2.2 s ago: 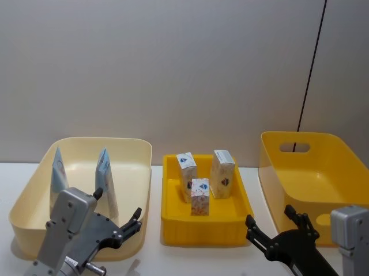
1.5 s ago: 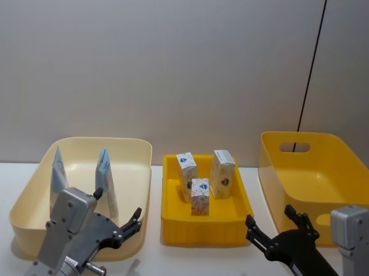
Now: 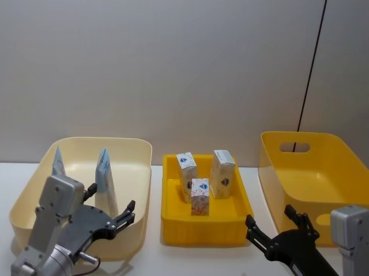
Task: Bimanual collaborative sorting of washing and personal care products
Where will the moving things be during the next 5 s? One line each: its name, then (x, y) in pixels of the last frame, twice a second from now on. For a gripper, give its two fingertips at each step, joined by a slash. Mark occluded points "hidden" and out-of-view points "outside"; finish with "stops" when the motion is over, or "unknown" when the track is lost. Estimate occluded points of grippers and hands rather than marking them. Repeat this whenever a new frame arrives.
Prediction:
blue and white tube: (106, 190) (106, 190) (106, 190) (106, 190) (106, 189) (105, 188) (107, 182) (119, 162) (144, 151) (168, 159) (177, 166)
robot's left gripper: (95, 184)/(132, 201) (86, 180)/(122, 192) (86, 179)/(121, 190) (88, 176)/(122, 185) (92, 174)/(120, 181) (99, 176)/(111, 179) (102, 169)/(111, 172) (114, 144)/(123, 147) (142, 133)/(150, 136) (170, 144)/(177, 148) (178, 151)/(186, 155)

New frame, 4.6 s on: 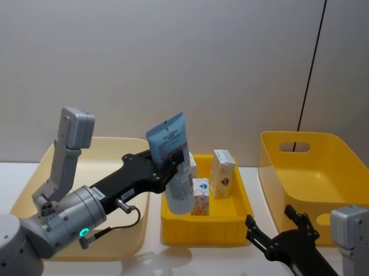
blue and white tube: (172, 162) (178, 167) (179, 168) (180, 169) (180, 170) (180, 170) (183, 166) (203, 156) (247, 135) (294, 117) (332, 124)
robot's left gripper: (173, 146)/(181, 151) (179, 151)/(186, 156) (180, 153)/(188, 157) (181, 153)/(188, 158) (181, 153)/(189, 158) (181, 153)/(188, 158) (179, 151)/(192, 159) (172, 147)/(200, 164) stops
robot's right gripper: (248, 217)/(287, 206) (242, 219)/(278, 205) (213, 212)/(247, 193) (185, 201)/(217, 179) (169, 201)/(201, 178) (169, 197)/(191, 181) (170, 196)/(189, 182) (186, 179)/(205, 167) (228, 151)/(249, 142) (278, 135)/(301, 128) (326, 136)/(351, 132)

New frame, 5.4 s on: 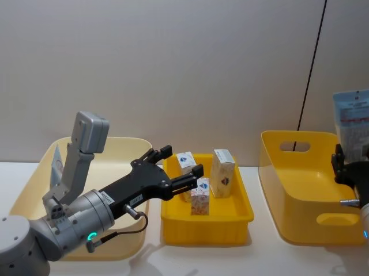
blue and white tube: (355, 134) (349, 142) (342, 149) (336, 163) (330, 185) (329, 190) stops
robot's left gripper: (171, 146)/(201, 165) (171, 146)/(201, 165) (171, 146)/(201, 165) (171, 146)/(201, 165) (171, 146)/(201, 165) (171, 146)/(201, 165) (171, 146)/(201, 165) (170, 147)/(200, 166) (148, 163)/(180, 182) (121, 179)/(156, 198) (101, 188)/(139, 208)
robot's right gripper: (340, 145)/(365, 142) (330, 154)/(354, 151) (324, 164)/(348, 163) (315, 170)/(347, 169) (309, 171)/(350, 170) (309, 171)/(350, 170) (310, 149)/(352, 149) (308, 130)/(351, 131) (284, 161)/(326, 157) (256, 204)/(295, 194) (248, 217)/(287, 206)

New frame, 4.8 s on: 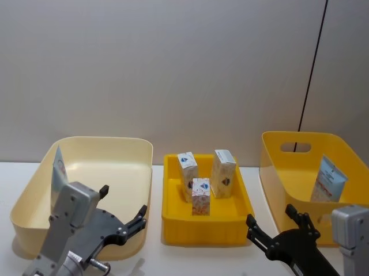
pink patterned carton: (200, 200) (200, 200) (200, 200) (200, 200) (200, 200) (200, 200) (200, 200) (198, 200) (196, 199) (199, 189) (222, 161)
robot's right gripper: (248, 217)/(287, 206) (248, 217)/(287, 206) (248, 219)/(286, 207) (231, 216)/(267, 202) (209, 208)/(243, 195) (191, 202)/(226, 190) (186, 201)/(220, 191) (179, 197)/(213, 188) (183, 193)/(204, 188) (188, 186)/(204, 183) (209, 152)/(225, 149)

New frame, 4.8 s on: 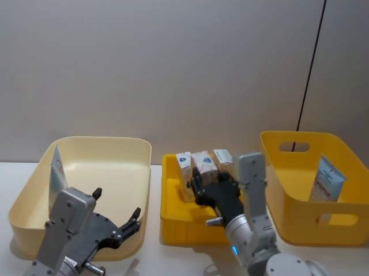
pink patterned carton: (205, 177) (249, 137) (281, 137) (292, 147) (301, 153) (299, 168) (297, 186) (296, 197) stops
robot's right gripper: (197, 170)/(213, 166) (243, 126)/(261, 124) (280, 123)/(298, 122) (284, 136)/(302, 136) (296, 141)/(314, 141) (297, 150)/(315, 150) (290, 155)/(318, 155) (284, 156)/(324, 156) (267, 151)/(306, 149) (259, 154)/(297, 150) (256, 182)/(294, 175)

